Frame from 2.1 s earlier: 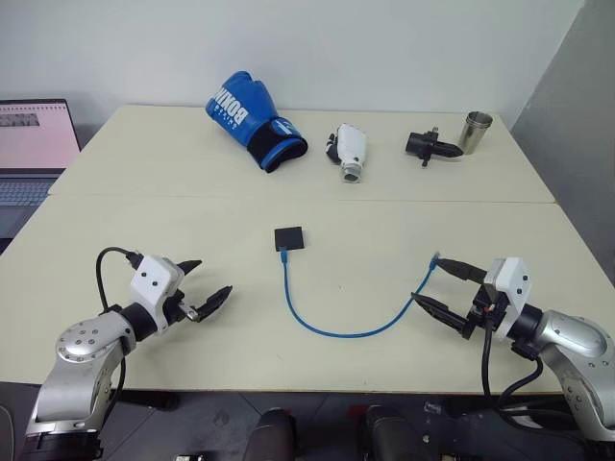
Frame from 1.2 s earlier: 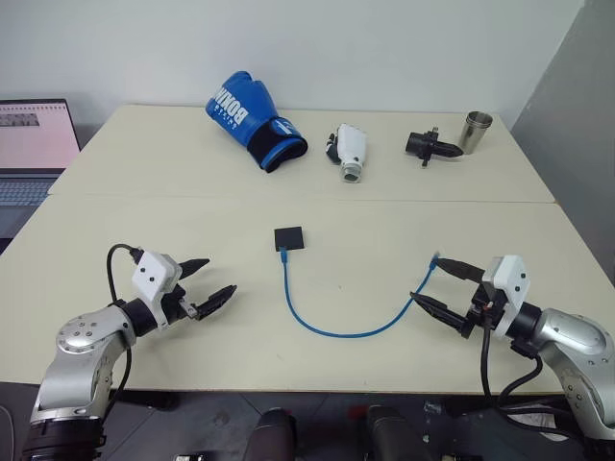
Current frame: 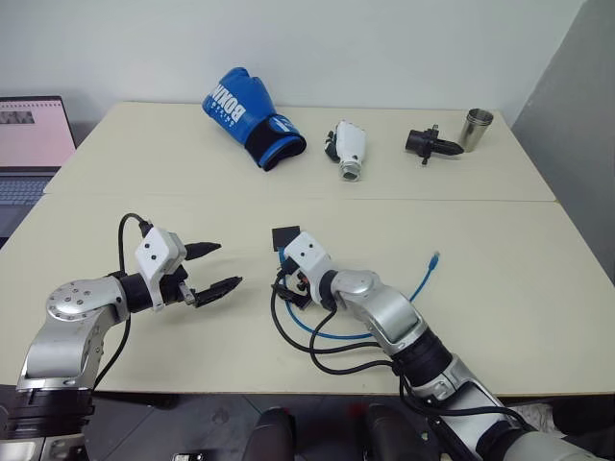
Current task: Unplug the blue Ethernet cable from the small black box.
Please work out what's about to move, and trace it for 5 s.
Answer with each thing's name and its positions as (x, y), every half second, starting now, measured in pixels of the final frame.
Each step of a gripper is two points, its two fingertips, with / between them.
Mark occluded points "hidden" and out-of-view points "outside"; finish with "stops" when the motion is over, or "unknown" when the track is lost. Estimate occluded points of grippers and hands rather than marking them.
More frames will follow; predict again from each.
small black box: (286, 238) (286, 238) (280, 247) (274, 257) (260, 249) (259, 247) (259, 241) (266, 245) (275, 247) stops
blue Ethernet cable: (350, 336) (351, 337) (375, 328) (402, 316) (401, 300) (400, 297) (398, 293) (398, 300) (404, 306) stops
left gripper: (222, 245)/(243, 278) (222, 244)/(244, 276) (233, 247)/(251, 270) (247, 250)/(261, 263) (267, 249)/(276, 258) (269, 249)/(276, 255) (269, 244)/(276, 250) (275, 249)/(281, 255) (286, 253)/(290, 260) stops
right gripper: (299, 262)/(272, 285) (289, 261)/(271, 275) (291, 262)/(286, 268) (301, 260)/(301, 267) (293, 251)/(295, 258) (292, 248)/(294, 257) (292, 241)/(293, 255) (295, 243)/(294, 272) (312, 235)/(303, 263) (309, 238)/(297, 263) (310, 241)/(299, 264)

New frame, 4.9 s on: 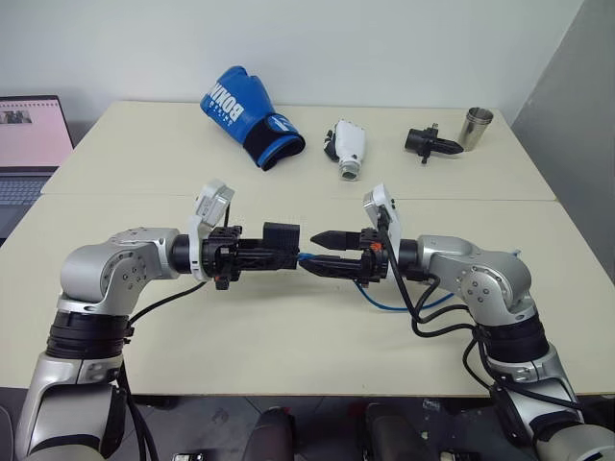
small black box: (280, 246) (281, 247) (281, 246) (280, 245) (281, 245) (283, 245) (283, 245) (278, 243) (269, 238) (267, 231) (258, 225)
blue Ethernet cable: (404, 309) (405, 310) (405, 309) (404, 311) (404, 314) (404, 316) (404, 315) (406, 318) (421, 322) (440, 315) (442, 307)
left gripper: (289, 252)/(293, 259) (289, 253)/(293, 259) (289, 252)/(293, 258) (289, 251)/(293, 257) (291, 251)/(294, 257) (292, 251)/(296, 257) (292, 251)/(296, 257) (288, 249)/(292, 256) (279, 245)/(283, 252) (277, 237)/(281, 244) (267, 228)/(273, 234)
right gripper: (309, 239)/(298, 262) (312, 246)/(303, 270) (308, 248)/(299, 270) (308, 252)/(301, 259) (307, 251)/(301, 261) (305, 250)/(300, 262) (305, 251)/(300, 259) (310, 252)/(306, 258) (343, 237)/(338, 241) (382, 205)/(370, 211) (374, 204)/(355, 223)

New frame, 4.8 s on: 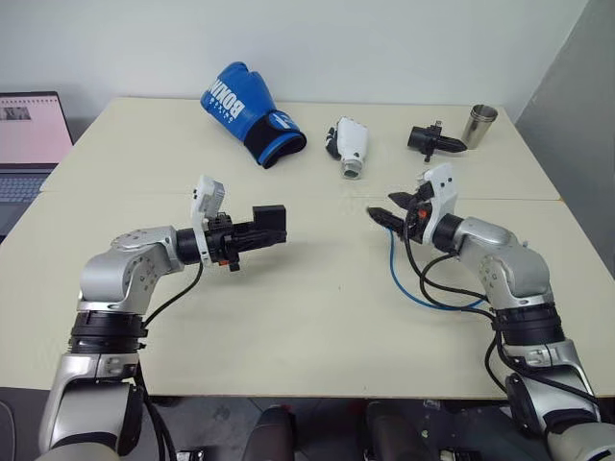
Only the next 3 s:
small black box: (270, 225) (241, 225) (232, 231) (233, 234) (229, 232) stops
left gripper: (281, 230)/(285, 236) (246, 225)/(254, 230) (227, 225)/(248, 231) (220, 225)/(251, 232) (214, 222)/(246, 227) (204, 220)/(236, 233) (195, 226)/(227, 246)
right gripper: (387, 195)/(366, 208) (354, 217)/(337, 244) (342, 225)/(326, 258) (341, 225)/(325, 258) (340, 225)/(325, 258) (345, 229)/(331, 264) (359, 231)/(346, 267)

